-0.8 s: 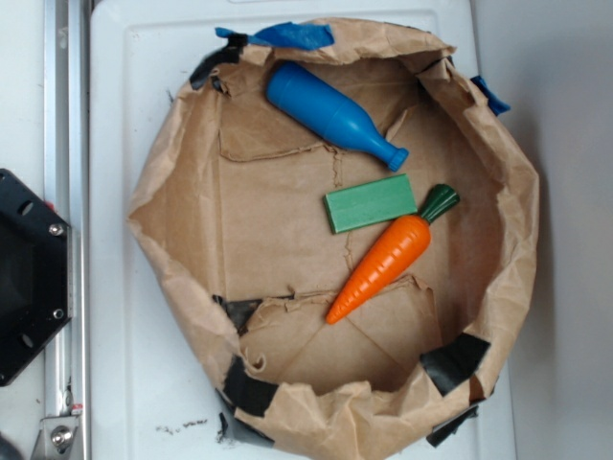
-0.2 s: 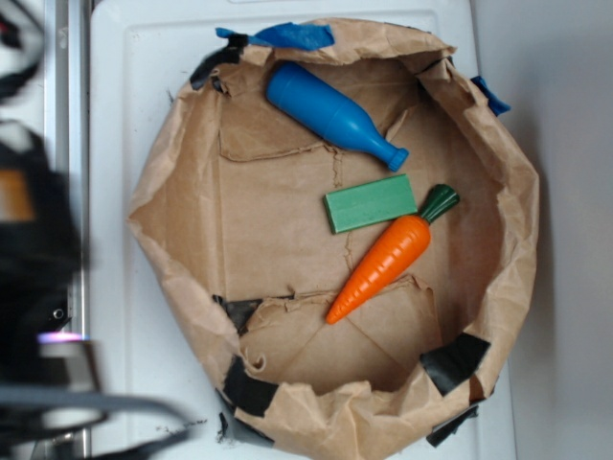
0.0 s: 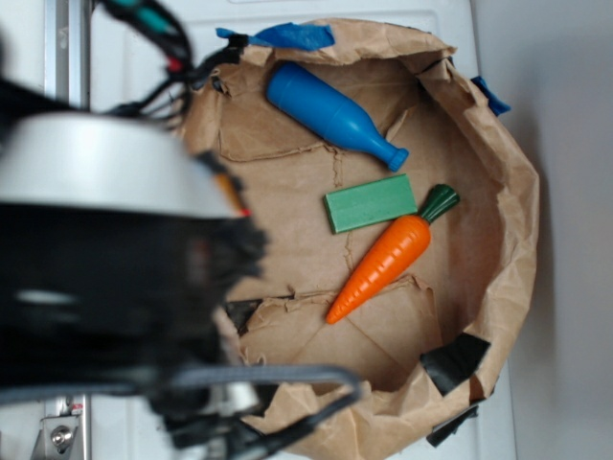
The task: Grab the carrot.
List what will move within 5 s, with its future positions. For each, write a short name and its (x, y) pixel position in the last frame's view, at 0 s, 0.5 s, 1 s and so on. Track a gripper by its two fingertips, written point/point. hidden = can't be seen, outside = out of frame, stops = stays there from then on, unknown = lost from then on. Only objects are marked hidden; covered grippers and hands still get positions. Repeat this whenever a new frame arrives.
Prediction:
orange toy carrot: (392, 254) (392, 254) (392, 254) (387, 250) (387, 248) (387, 253) (387, 253) (387, 253) (387, 253) (385, 251) (379, 252)
green rectangular block: (370, 203) (370, 203) (370, 203) hidden hidden hidden hidden (376, 193) (380, 192) stops
robot's right gripper: (159, 220)/(209, 352) (265, 209)/(336, 300) (323, 182)/(389, 253) (345, 201)/(400, 265) (346, 211)/(400, 273) (334, 231)/(390, 298) (347, 240)/(409, 303) (348, 245)/(407, 305) (351, 239)/(400, 302) (351, 244)/(382, 285) (349, 244)/(379, 286)

